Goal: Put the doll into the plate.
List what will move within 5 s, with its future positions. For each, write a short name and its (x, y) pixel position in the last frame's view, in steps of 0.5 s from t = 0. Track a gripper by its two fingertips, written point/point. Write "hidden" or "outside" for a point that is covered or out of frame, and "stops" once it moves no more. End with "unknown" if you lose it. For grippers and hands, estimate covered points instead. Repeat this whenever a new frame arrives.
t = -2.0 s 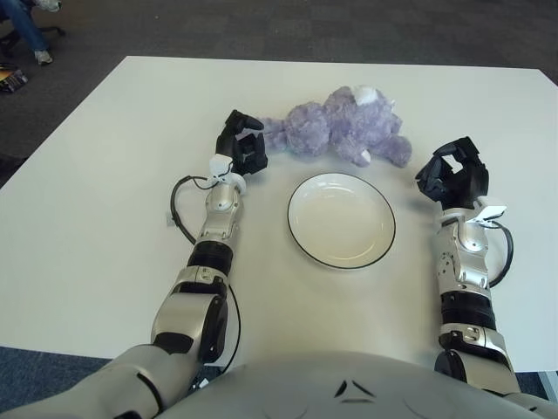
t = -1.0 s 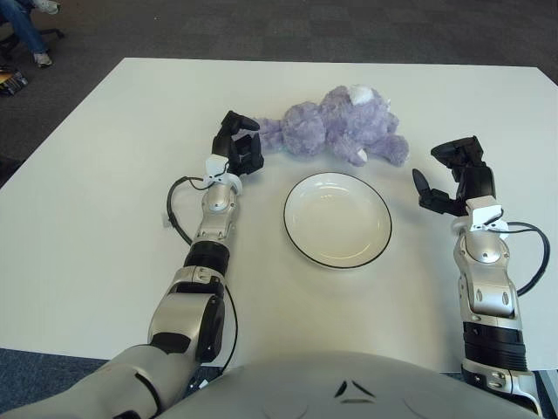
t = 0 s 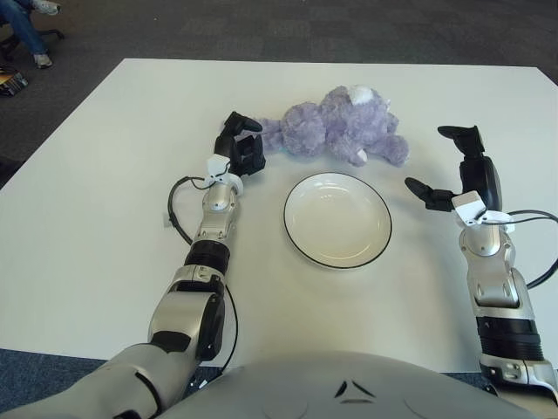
right gripper: (405, 180)/(438, 129) (405, 164)/(437, 104) (405, 145)/(428, 72) (397, 140)/(408, 65) (397, 135)/(399, 65) (396, 129)/(390, 65) (394, 126)/(383, 66) (391, 123)/(376, 67) (386, 121)/(369, 69) (383, 119)/(367, 71) (378, 115)/(364, 64)

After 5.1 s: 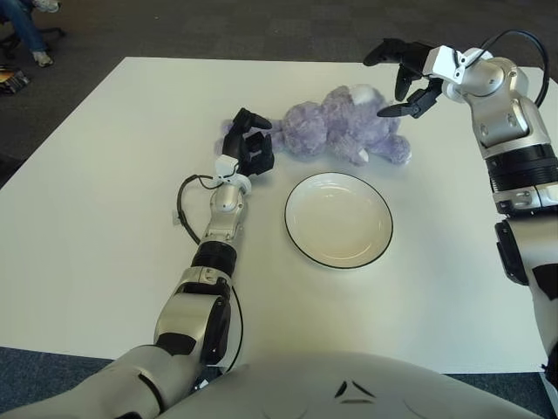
right gripper: (377, 114)/(364, 63) (375, 117)/(364, 57) (373, 112)/(369, 46) (370, 123)/(363, 61) (372, 127)/(359, 71) (367, 119)/(365, 63) (362, 112)/(370, 55) (359, 104)/(374, 49) (364, 97)/(373, 53) (367, 96)/(374, 55) (366, 102)/(373, 60)

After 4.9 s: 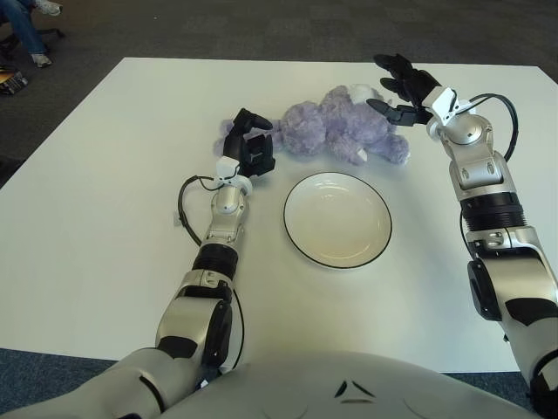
purple plush bunny: (324, 129) (324, 129) (324, 129) (322, 129) (317, 131) (312, 133) (313, 133) (315, 135) (317, 137) (320, 132) (324, 121)
right gripper: (366, 100)/(374, 58) (365, 108)/(369, 69) (361, 118)/(366, 79) (354, 130)/(366, 88) (351, 134)/(363, 91) (349, 141)/(359, 94) (352, 147)/(360, 95) (357, 147)/(363, 96) (361, 147)/(365, 97) (365, 142)/(373, 95) (370, 133)/(383, 90)

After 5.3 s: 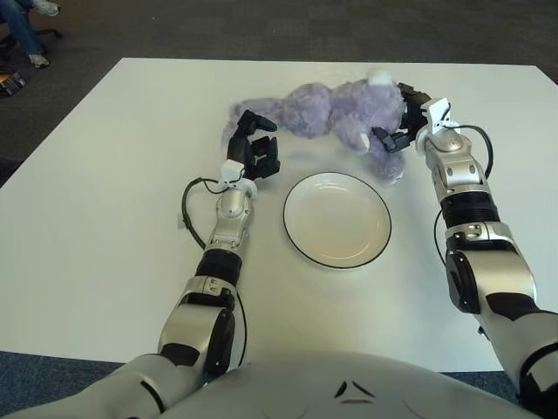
purple plush bunny: (326, 115) (324, 93) (324, 82) (324, 70) (327, 82) (330, 109) (332, 131) (329, 147) (326, 161) (323, 168) (320, 172)
left gripper: (275, 138)/(277, 128) (276, 137)/(277, 128) (272, 136)/(274, 128) (268, 135)/(270, 128) (257, 132)/(258, 125) (245, 128)/(245, 122) stops
right gripper: (372, 128)/(390, 87) (377, 114)/(398, 77) (384, 109)/(408, 71) (390, 104)/(417, 65) (397, 113)/(421, 70) (403, 132)/(424, 83) (408, 151)/(426, 95) (405, 168)/(420, 109) (403, 183)/(415, 121) (401, 190)/(409, 125) (400, 192)/(401, 124)

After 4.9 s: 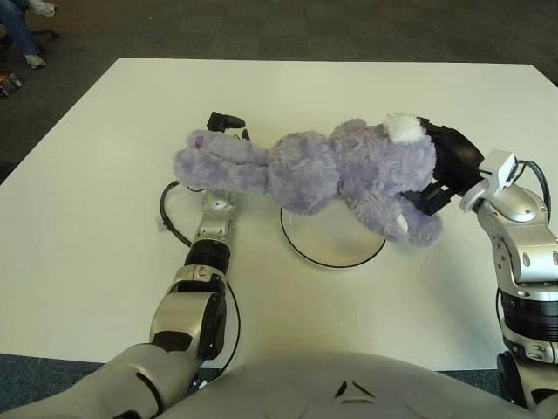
purple plush bunny: (321, 171) (317, 175) (305, 178) (303, 180) (299, 180) (302, 188) (304, 188) (302, 185) (298, 189) stops
left gripper: (245, 129)/(245, 124) (246, 129)/(246, 124) (252, 130)/(252, 123) (258, 132)/(258, 126) (263, 135)/(262, 131) stops
right gripper: (402, 192)/(405, 125) (394, 192)/(385, 121) (385, 185)/(370, 113) (381, 182)/(362, 109) (378, 180)/(359, 108) (378, 186)/(356, 116) (376, 183)/(358, 116) (371, 176)/(357, 117) (373, 175)/(354, 119) (379, 174)/(354, 117) (402, 156)/(377, 93)

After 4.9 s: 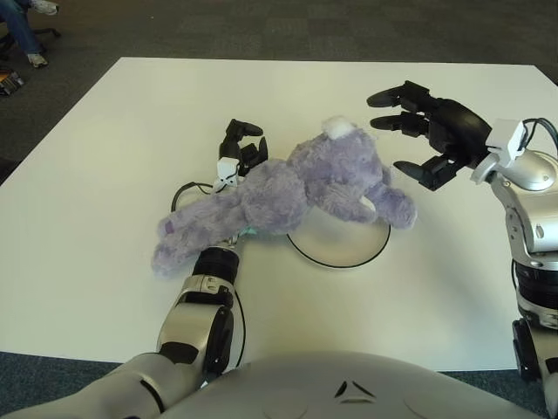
right gripper: (393, 163)/(367, 101) (439, 127)/(416, 61) (448, 107)/(426, 60) (457, 87)/(436, 58) (459, 75)/(447, 54) (432, 115)/(439, 96) (418, 146)/(426, 136) (421, 149)/(421, 143) stops

